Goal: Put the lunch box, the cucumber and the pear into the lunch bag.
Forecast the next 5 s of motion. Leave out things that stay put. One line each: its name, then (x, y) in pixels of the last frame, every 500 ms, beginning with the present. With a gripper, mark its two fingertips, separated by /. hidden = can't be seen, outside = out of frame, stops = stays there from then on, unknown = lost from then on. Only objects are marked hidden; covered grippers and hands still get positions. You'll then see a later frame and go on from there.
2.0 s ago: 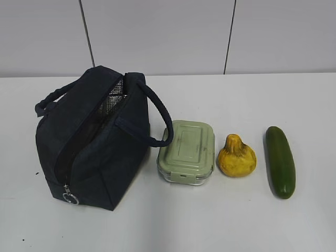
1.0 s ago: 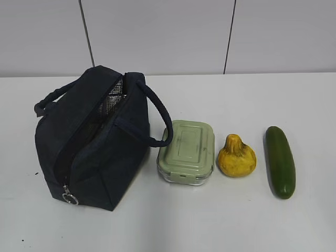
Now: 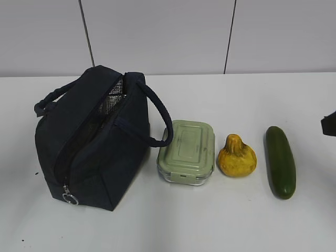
green cucumber: (280, 162) (280, 162) (280, 162) (280, 162) (280, 161) (280, 156) (279, 151) (199, 106) (91, 49) (101, 87) (106, 111)
robot's left gripper: outside (30, 110)/(44, 111) (44, 125)/(57, 126) (55, 128)/(55, 128) (56, 127)/(56, 127) (56, 127)/(56, 127) (56, 127)/(56, 127) (56, 125)/(56, 125) (61, 122)/(61, 122) stops
robot's right gripper: (323, 129)/outside (298, 103)/(326, 99) (286, 104)/(313, 99) (277, 117)/(302, 113) (272, 139)/(297, 136) (268, 155)/(293, 153) (267, 157)/(286, 156) (218, 54)/(234, 59) (78, 32)/(97, 42) (88, 92)/(104, 94) (102, 111)/(122, 106)

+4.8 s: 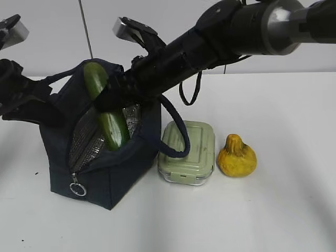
yellow pear: (237, 157) (237, 157) (237, 157) (237, 157) (236, 156) (235, 157) (235, 158) (222, 137) (175, 66) hidden hidden
green cucumber: (107, 106) (106, 116) (105, 126) (105, 131) (105, 131) (105, 131) (105, 131) (105, 131) (105, 131) hidden hidden
robot's right gripper: (97, 107)/(115, 105) (106, 82)/(127, 76) (195, 87)/(217, 79) (222, 126)/(241, 117) (231, 155)/(245, 148) (235, 153)/(241, 150) (226, 156)/(245, 145) (230, 149)/(236, 146) (160, 45)/(166, 44) (112, 106)/(117, 104) (97, 69)/(121, 66)

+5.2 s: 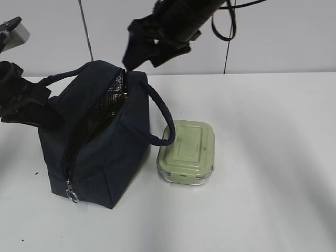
dark blue lunch bag: (96, 135) (96, 135) (96, 135) (96, 135) (96, 135) (95, 134) (95, 135) (97, 135) (103, 133) (102, 132) (101, 131)
green-lidded lunch box: (186, 152) (186, 152) (186, 152) (186, 152) (184, 151) (196, 84) (216, 43) (122, 34) (117, 95) (112, 100) (108, 106)
robot's left gripper: (62, 124)/(62, 124) (62, 124)/(62, 124) (62, 124)/(62, 124) (62, 124)/(62, 124) (62, 124)/(62, 124) (61, 125)/(61, 125) (61, 125)/(61, 125) (63, 123)/(63, 123) (68, 116)/(68, 116) stops
robot's right gripper: (130, 67)/(152, 65) (198, 127)/(218, 130) (198, 133)/(215, 143) (194, 148)/(210, 158) (194, 146)/(203, 152) (202, 66)/(212, 71) (226, 37)/(239, 41) (136, 21)/(149, 30) (131, 92)/(145, 95) (128, 118)/(143, 121) (103, 96)/(117, 103)

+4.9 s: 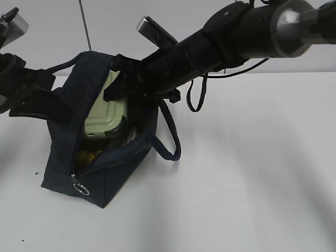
dark blue lunch bag: (101, 131) (100, 131) (99, 131) (97, 131) (97, 132) (121, 110) (148, 118) (175, 127) (177, 128) (179, 129) (181, 130)
green-lidded lunch box: (108, 104) (107, 112) (107, 119) (107, 127) (108, 128) hidden hidden (180, 121) (181, 122) stops
robot's left gripper: (70, 116)/(70, 116) (70, 117)/(70, 117) (70, 117)/(70, 117) (69, 116)/(69, 116) (68, 117)/(68, 117) (83, 101)/(83, 101) (134, 108)/(134, 108) (130, 114)/(141, 114) (115, 64)/(132, 63) (98, 106)/(117, 111) (90, 118)/(107, 125)
robot's right gripper: (106, 96)/(120, 102) (93, 106)/(113, 113) (106, 99)/(127, 100) (141, 85)/(161, 82) (135, 121)/(138, 120) (155, 79)/(155, 79) (207, 97)/(207, 97) (198, 97)/(212, 95) (197, 77)/(222, 70) (202, 170)/(227, 148) (179, 225)/(194, 203)

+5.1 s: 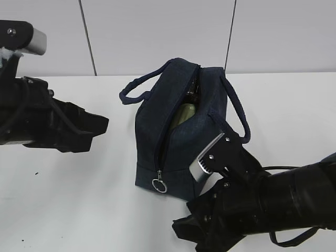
robot's right gripper: (174, 234)/(187, 215) (167, 234)/(178, 216) (191, 223)/(200, 211) (198, 201)/(207, 188) (169, 213)/(178, 201) (162, 209)/(171, 200) (155, 202)/(164, 194) (149, 196)/(158, 188) (153, 194)/(156, 191) (155, 190)/(155, 190) (155, 171)/(155, 170)

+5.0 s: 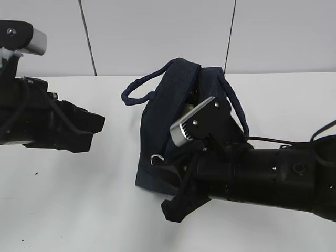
dark blue lunch bag: (182, 130) (180, 130) (179, 129) (178, 129) (178, 129) (179, 129) (180, 129) (181, 130) (182, 131) (176, 136) (168, 138)
robot's left gripper: (92, 119)/(104, 124) (100, 144)/(111, 149) (103, 141)/(114, 147) (122, 131)/(133, 139) (123, 120)/(134, 128) (131, 124)/(142, 132) (150, 134)/(150, 135) (151, 136)/(151, 136) (152, 141)/(152, 142) (131, 147)/(132, 147) (106, 104)/(121, 113)
robot's right gripper: (155, 171)/(155, 170) (162, 113)/(162, 112) (166, 97)/(166, 97) (166, 97)/(167, 97) (168, 97)/(169, 96) (167, 97)/(167, 97) (167, 97)/(167, 97) (180, 76)/(180, 76) (213, 57)/(214, 57) (217, 59)/(217, 58) (217, 57)/(217, 57)

